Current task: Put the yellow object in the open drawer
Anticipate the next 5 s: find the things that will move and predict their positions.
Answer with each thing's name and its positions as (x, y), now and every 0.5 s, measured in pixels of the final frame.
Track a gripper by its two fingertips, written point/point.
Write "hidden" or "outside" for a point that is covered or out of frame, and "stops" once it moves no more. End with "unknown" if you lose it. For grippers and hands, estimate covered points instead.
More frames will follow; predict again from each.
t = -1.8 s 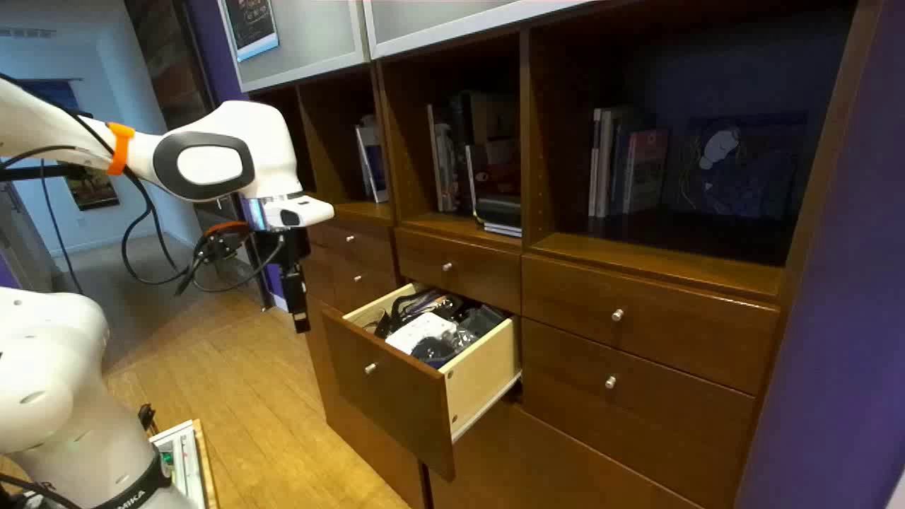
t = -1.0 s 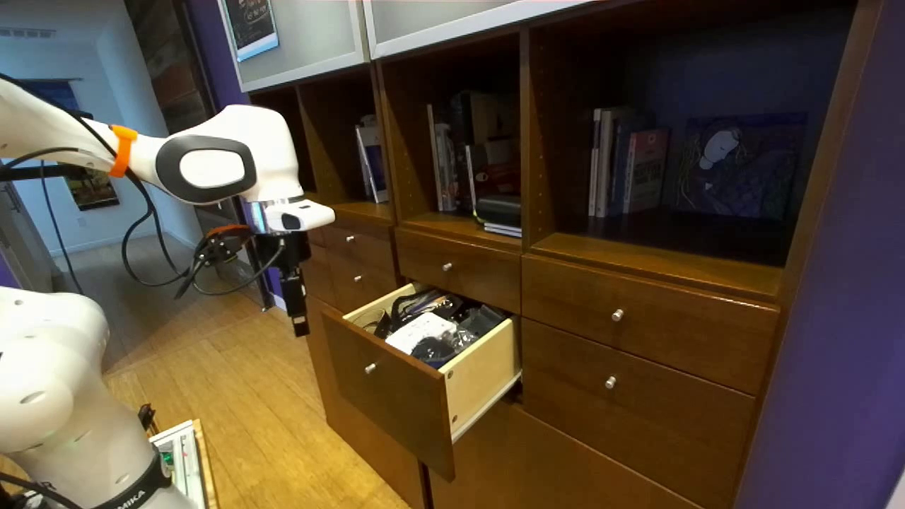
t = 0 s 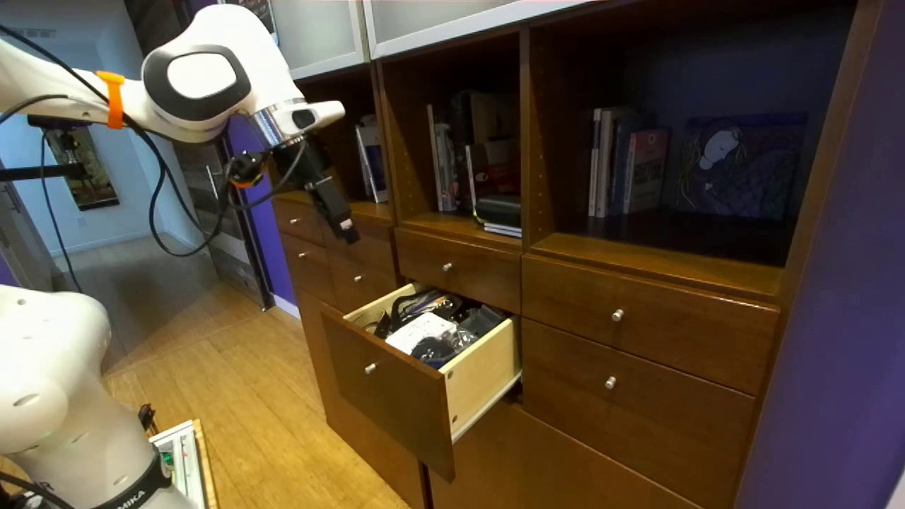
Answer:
gripper: (355, 241)/(345, 236) (411, 187)/(389, 190) (425, 184)/(400, 188) (433, 179)/(406, 185) (462, 170)/(426, 185) (472, 177)/(437, 194) (479, 187)/(442, 202) (481, 199)/(444, 211) (485, 203)/(448, 214) (492, 209)/(456, 219) (489, 210)/(452, 218)

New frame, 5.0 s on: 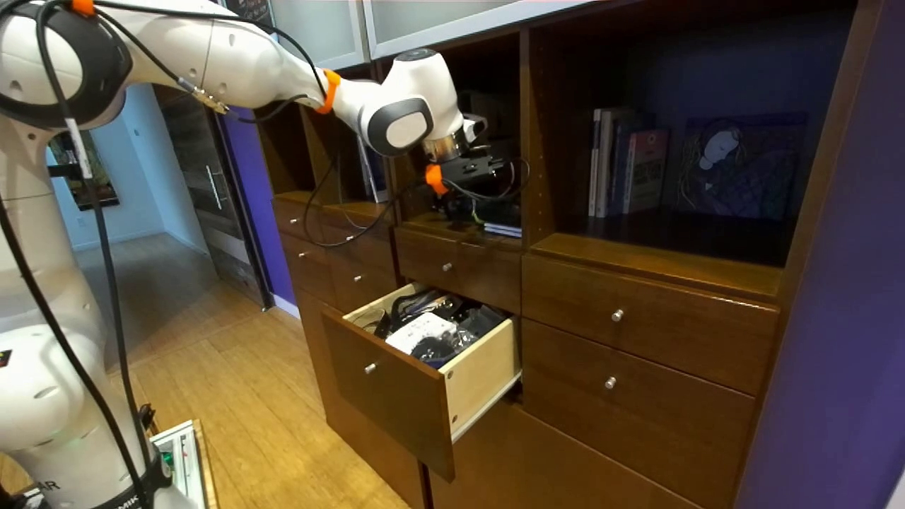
yellow lemon-shaped object: (481, 215) (476, 215) (475, 216) (468, 215) (454, 221) (437, 230) (421, 239) (435, 275) (455, 306) (468, 320) (473, 324)
gripper: (489, 210)/(452, 218) (486, 212)/(448, 220) (486, 211)/(466, 216) (480, 212)/(463, 216) (461, 215)/(444, 218) (439, 213)/(422, 214) (430, 232)/(413, 232) (450, 275)/(435, 272) (470, 306)/(456, 303) (487, 316)/(473, 314) (490, 322)/(476, 319)

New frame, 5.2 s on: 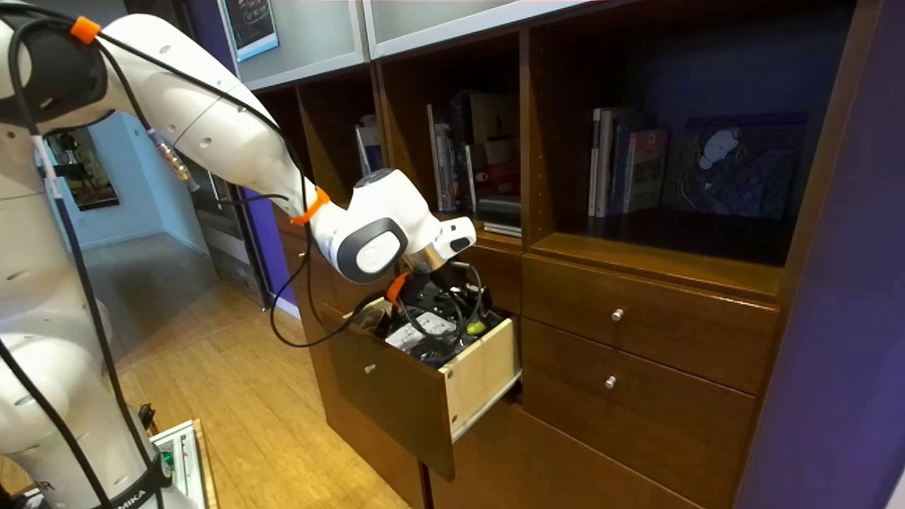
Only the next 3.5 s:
gripper: (487, 321)/(473, 318) (487, 324)/(473, 320) (481, 328)/(467, 324) (480, 331)/(465, 327) (488, 320)/(460, 312) (478, 304)/(446, 297) (450, 261)/(416, 255) (418, 229)/(386, 225)

